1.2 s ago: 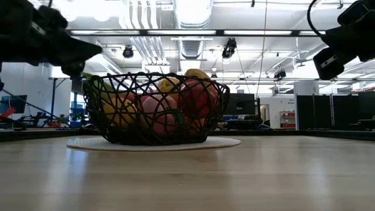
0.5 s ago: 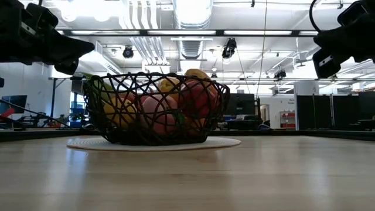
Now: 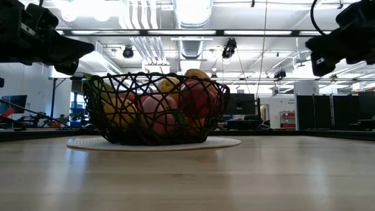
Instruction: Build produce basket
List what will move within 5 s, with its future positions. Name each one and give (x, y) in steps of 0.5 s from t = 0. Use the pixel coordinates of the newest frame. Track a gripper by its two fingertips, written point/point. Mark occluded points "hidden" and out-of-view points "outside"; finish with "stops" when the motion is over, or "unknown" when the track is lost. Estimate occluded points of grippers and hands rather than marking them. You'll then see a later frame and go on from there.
robot's left gripper: (92, 54)/(92, 54) (92, 59)/(92, 59) (93, 67)/(93, 67) (93, 73)/(93, 73) (93, 69)/(93, 69) (91, 51)/(91, 51) (93, 57)/(93, 57) (94, 62)/(94, 62) (95, 65)/(95, 65) stops
robot's right gripper: (311, 47)/(309, 48) (299, 54)/(298, 55) (295, 61)/(294, 62) stops

